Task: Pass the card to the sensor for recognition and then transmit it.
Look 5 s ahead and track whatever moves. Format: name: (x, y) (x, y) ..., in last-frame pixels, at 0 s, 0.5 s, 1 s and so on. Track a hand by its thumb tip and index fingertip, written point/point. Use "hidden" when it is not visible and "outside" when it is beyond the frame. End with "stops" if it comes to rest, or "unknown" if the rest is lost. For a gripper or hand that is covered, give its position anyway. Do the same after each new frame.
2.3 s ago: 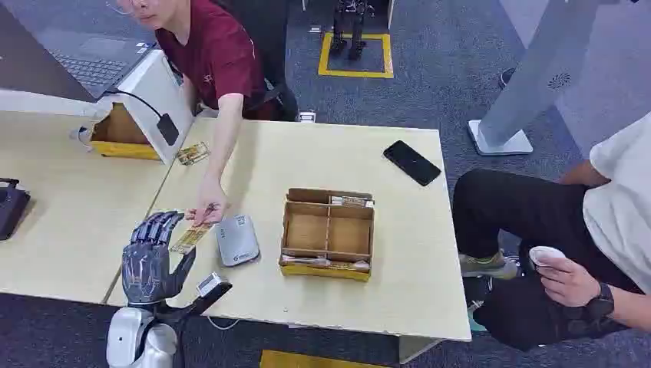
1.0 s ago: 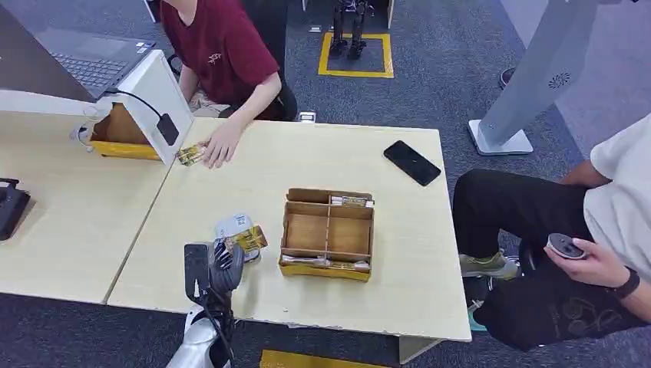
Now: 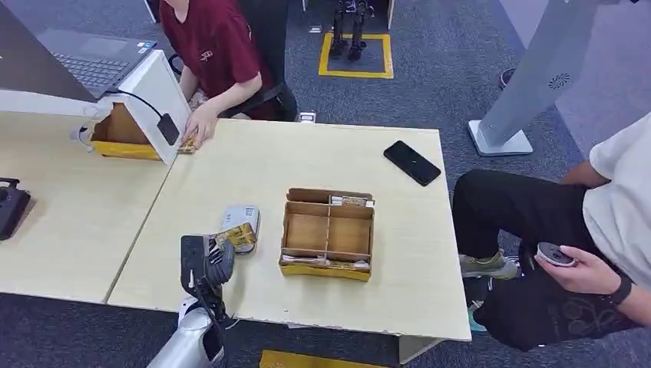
yellow printed card: (235, 238) (232, 241) (231, 241) (234, 241) (229, 236) (218, 208) (214, 204) (204, 204) (188, 218) (204, 226) (215, 225)
round white and grey remote: (556, 255) (554, 255) (569, 251) (598, 243) (610, 230) (551, 229) (574, 243) (592, 259) (586, 251) (576, 233) (566, 234)
five-fingered robot hand: (227, 240)/(219, 237) (224, 242)/(216, 239) (224, 242)/(216, 239) (226, 242)/(217, 238) (220, 238)/(211, 234) (207, 209)/(198, 204) (205, 204)/(197, 199) (194, 203)/(188, 197) (178, 217)/(171, 210) (194, 225)/(187, 217) (205, 225)/(198, 217)
right hand in image of person in maroon shirt: (188, 133)/(183, 142) (190, 131)/(185, 149) (187, 133)/(182, 147) (187, 131)/(180, 147) (197, 149)/(202, 169) (220, 195)/(233, 205) (221, 187)/(228, 197) (223, 175)/(224, 186) (249, 169)/(252, 176) stops
hand of person in white shirt: (560, 247)/(535, 258) (557, 247)/(532, 258) (575, 245)/(546, 252) (607, 239)/(573, 241) (620, 225)/(583, 227) (554, 219)/(526, 228) (580, 236)/(546, 242) (600, 254)/(563, 257) (594, 246)/(558, 249) (581, 225)/(549, 231) (570, 225)/(540, 232)

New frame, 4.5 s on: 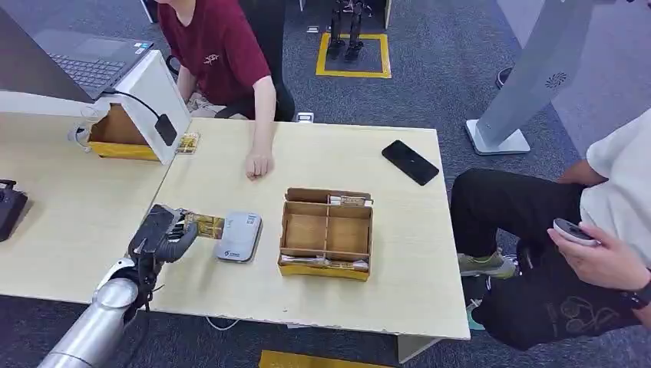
yellow printed card: (204, 226) (215, 225) (223, 225) (222, 229) (225, 230) (228, 232) (235, 234) (206, 197) (193, 175) (193, 176) (193, 153)
round white and grey remote: (576, 233) (566, 234) (555, 236) (545, 240) (544, 239) (544, 238) (556, 235) (536, 229) (521, 222) (534, 224) hidden
five-fingered robot hand: (194, 225)/(187, 217) (205, 225)/(198, 217) (214, 225)/(207, 218) (214, 229)/(209, 222) (218, 230)/(212, 222) (222, 231)/(216, 223) (228, 234)/(222, 227) (195, 202)/(186, 198) (184, 180)/(175, 174) (191, 185)/(172, 176) (208, 224)/(170, 182)
right hand in image of person in maroon shirt: (247, 171)/(250, 178) (247, 171)/(250, 178) (247, 171)/(250, 178) (247, 171)/(250, 178) (248, 171)/(251, 179) (249, 172)/(252, 180) (249, 172)/(252, 180) (247, 171)/(250, 180) (195, 145)/(186, 155) (197, 163)/(197, 171) (199, 146)/(197, 155)
hand of person in white shirt: (581, 225)/(549, 231) (570, 225)/(540, 232) (559, 227)/(531, 234) (548, 231)/(523, 240) (547, 230)/(522, 239) (547, 230)/(521, 238) (563, 229)/(531, 233) (536, 218)/(513, 227) (518, 211)/(497, 221) (535, 211)/(512, 223) (616, 225)/(605, 236)

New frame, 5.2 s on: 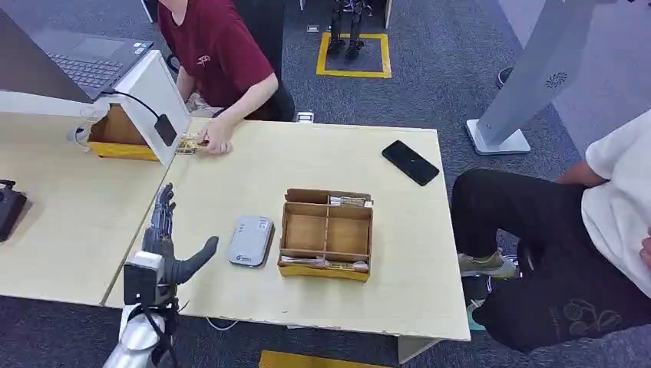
pale printed card: (304, 261) (304, 261) (304, 261) (304, 261) (304, 261) (304, 261) (304, 261) (304, 261) (288, 247) (249, 182) (204, 135)
round white and grey remote: hidden hidden (588, 203) (584, 203) (580, 202) (581, 197) (577, 199) (581, 200) (634, 175) (552, 175) (510, 190)
five-fingered robot hand: (215, 239)/(170, 185) (272, 339)/(276, 286) (288, 319)/(299, 270) (291, 304)/(295, 252) (295, 289)/(292, 234) (299, 289)/(297, 233) (300, 280)/(298, 236) (292, 266)/(291, 250) (277, 244)/(278, 234) (236, 180)/(243, 174) (198, 130)/(198, 122)
right hand in image of person in maroon shirt: (199, 139)/(197, 148) (183, 136)/(178, 148) (181, 86)/(178, 93) (181, 79)/(178, 87) (181, 72)/(178, 81) (181, 83)/(177, 89) (186, 89)/(182, 96) (184, 91)/(180, 97) (182, 89)/(178, 94) (175, 33)/(164, 35) (194, 115)/(215, 117)
hand of person in white shirt: (649, 230)/(643, 242) (611, 208)/(594, 209) (592, 197)/(574, 197) (588, 197)/(569, 197) (584, 196)/(565, 196) (586, 191)/(566, 191) (581, 193)/(562, 195) (585, 197)/(565, 198) (636, 166)/(623, 169) (561, 173)/(535, 176) (518, 186)/(490, 191)

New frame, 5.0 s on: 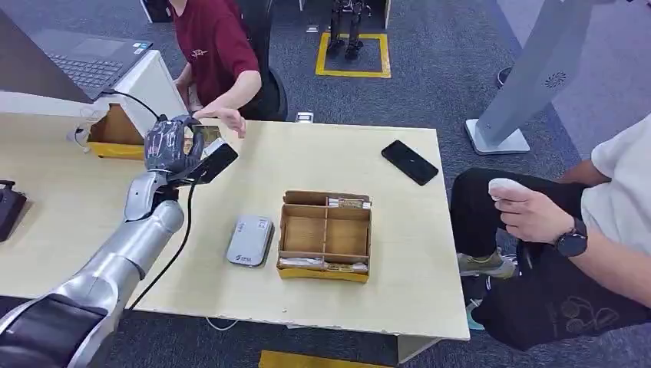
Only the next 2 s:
pale printed card: (204, 135) (206, 143) (200, 144) (193, 144) (186, 144)
round white and grey remote: (510, 190) (514, 213) hidden hidden hidden
five-fingered robot hand: (198, 130)/(198, 122) (198, 143)/(197, 134) outside outside outside
right hand in image of person in maroon shirt: (194, 115)/(215, 117) (207, 137)/(217, 146) (202, 135)/(207, 145) (197, 133)/(198, 144) (191, 131)/(189, 143)
hand of person in white shirt: (518, 186)/(490, 191) (519, 205)/(494, 208) outside outside outside

